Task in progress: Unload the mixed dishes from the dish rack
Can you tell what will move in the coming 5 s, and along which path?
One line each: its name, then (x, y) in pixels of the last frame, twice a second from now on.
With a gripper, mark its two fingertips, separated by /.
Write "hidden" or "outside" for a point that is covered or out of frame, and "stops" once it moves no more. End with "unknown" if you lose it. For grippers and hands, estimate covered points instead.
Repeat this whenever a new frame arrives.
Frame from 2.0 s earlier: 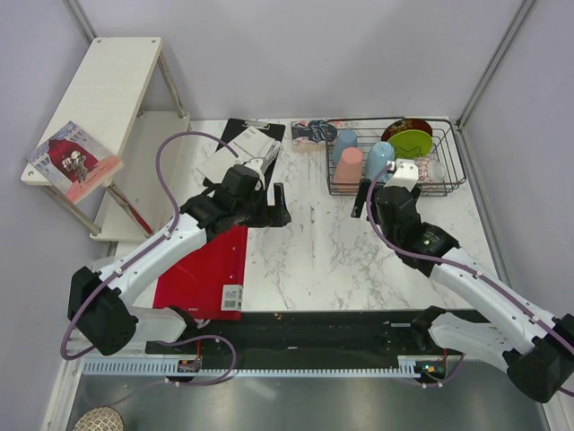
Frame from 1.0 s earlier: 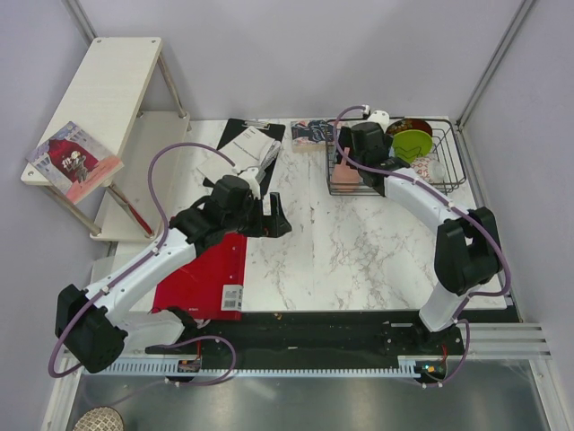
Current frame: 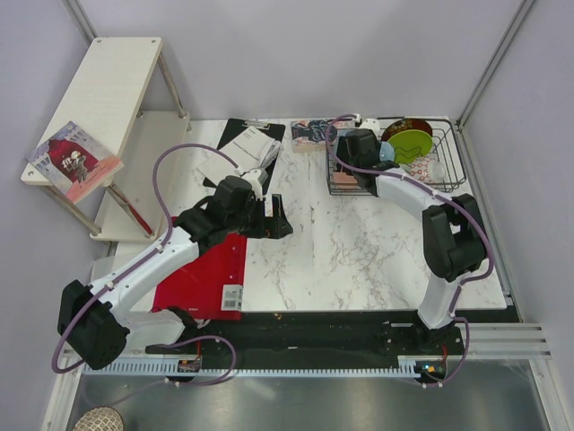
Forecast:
pink cup: (345, 168) (345, 182) (343, 201) (333, 207) (318, 220) (310, 220) (289, 194) (273, 202) (268, 197) stops
robot's left gripper: (265, 228)/(291, 230) (267, 230)/(293, 232) (280, 230)/(302, 237) (290, 224)/(300, 235) (297, 224)/(304, 234) (303, 225)/(303, 225) (292, 196)/(292, 196) (284, 206)/(284, 206) (280, 196)/(280, 196) (271, 192)/(286, 196) (269, 157)/(301, 161)
robot's right gripper: (341, 162)/(363, 164) (336, 156)/(360, 158) (345, 197)/(361, 198) (338, 207)/(338, 208) (326, 222)/(325, 220) (319, 226)/(321, 223) (350, 199)/(376, 206) (358, 214)/(387, 221) (357, 216)/(387, 222) (356, 217)/(386, 223) (364, 210)/(394, 219)

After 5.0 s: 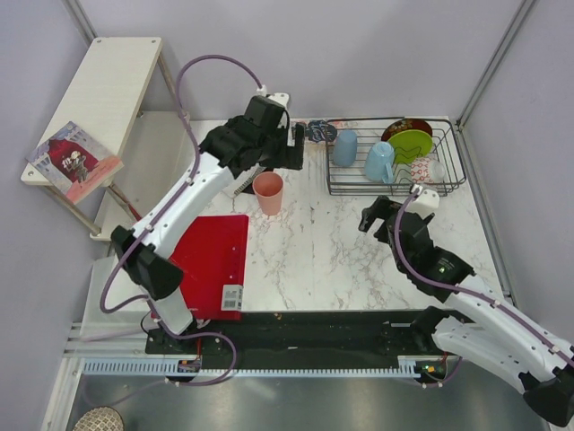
blue cup: (345, 148) (345, 148) (345, 148) (345, 148) (345, 148) (347, 151) (339, 177) (333, 202) (320, 216) (301, 216) (284, 204)
robot's left gripper: (269, 157)/(301, 161) (274, 195)/(300, 198) (258, 201)/(282, 210) (259, 204)/(284, 212) (258, 209)/(282, 216) (258, 209)/(283, 216) (254, 211)/(279, 216) (273, 213)/(289, 220) (291, 219)/(299, 225) (296, 222)/(301, 225) (291, 221)/(291, 221)
robot's right gripper: (364, 210)/(394, 219) (360, 142)/(392, 151) (333, 143)/(361, 144) (331, 138)/(358, 138) (337, 142)/(363, 145) (343, 143)/(361, 146) (334, 149)/(351, 154) (340, 206)/(343, 208) (326, 214)/(328, 216) (309, 216)/(310, 218) (317, 198)/(332, 200)

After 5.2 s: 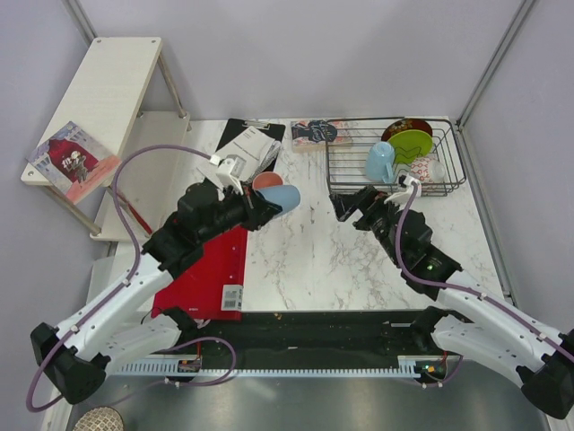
blue cup: (278, 199) (260, 206) hidden (268, 174) (269, 182) (269, 189) stops
robot's left gripper: (280, 207)/(280, 207) (262, 186)/(262, 186) (283, 177)/(283, 177) (282, 178)/(282, 178) (277, 193)/(277, 193) (263, 180)/(284, 188) (261, 158)/(294, 165) (286, 197)/(313, 206) (276, 217)/(297, 233) (274, 224)/(295, 240) (275, 226)/(297, 241)
robot's right gripper: (331, 195)/(355, 199) (343, 213)/(371, 218) (349, 219)/(377, 223) (349, 225)/(378, 228) (348, 227)/(377, 230) (349, 227)/(377, 230) (358, 207)/(388, 213) (375, 168)/(406, 179) (362, 148)/(392, 151) (371, 148)/(400, 152) (372, 156)/(392, 159)

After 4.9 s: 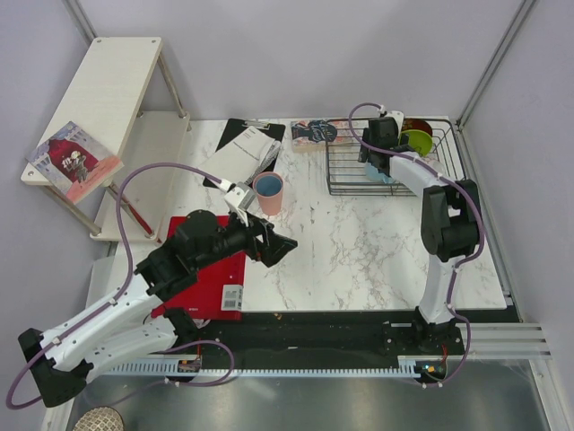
light blue mug: (379, 163) (373, 162) (358, 166) (338, 197) (328, 223) (323, 227) (322, 225) (284, 221) (266, 229) (265, 234) (265, 229)
robot's left gripper: (275, 225)/(296, 241) (275, 227)/(297, 242) (273, 223)/(297, 235) (283, 209)/(301, 221) (304, 218)/(318, 228) (312, 227)/(317, 230) (317, 228)/(317, 228) (287, 215)/(287, 215) (274, 238)/(274, 238) (280, 239)/(280, 239) (284, 234)/(284, 234)
robot's right gripper: (370, 156)/(394, 160) (368, 159)/(392, 164) (355, 156)/(373, 164) (342, 194)/(342, 203) (330, 217)/(330, 222) (324, 223)/(322, 227) (329, 223)/(330, 220) (353, 211)/(376, 217) (358, 223)/(384, 230) (359, 227)/(385, 234) (359, 229)/(385, 236)

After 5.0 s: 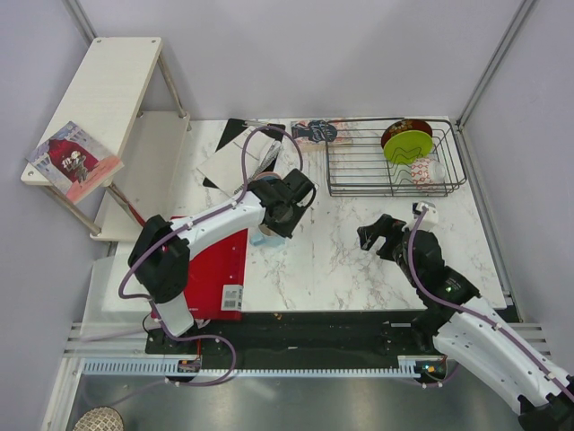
robot's left gripper: (284, 234)/(284, 234) (281, 232)/(281, 232) (268, 227)/(279, 234) (262, 206)/(281, 216) (251, 190)/(284, 202) (266, 208)/(293, 222) (270, 221)/(295, 235) (276, 224)/(301, 237) (309, 206)/(333, 215) (375, 167)/(395, 172) (330, 191)/(352, 197)
robot's right gripper: (359, 229)/(385, 236) (358, 230)/(384, 236) (357, 231)/(383, 237) (357, 231)/(384, 237) (376, 183)/(408, 192) (391, 127)/(419, 142) (421, 150)/(439, 162) (417, 172)/(441, 188) (425, 138)/(444, 161) (435, 165)/(454, 187) (416, 120)/(438, 141)

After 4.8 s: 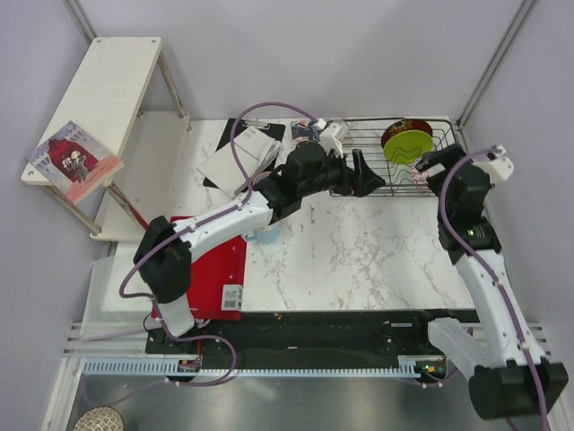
robot's left gripper: (363, 178)/(384, 182) (296, 209)/(318, 216) (280, 232)/(302, 238) (277, 235)/(298, 242) (278, 239)/(300, 246) (277, 239)/(298, 246) (277, 241)/(298, 247) (277, 242)/(298, 248) stops
robot's right gripper: (427, 154)/(449, 176) (421, 131)/(433, 148) (418, 121)/(423, 133) (414, 120)/(419, 132) (421, 117)/(442, 128) (425, 128)/(441, 139) (431, 128)/(440, 142) (417, 131)/(420, 146) (415, 128)/(417, 141) (414, 130)/(415, 133) (413, 131)/(413, 131)

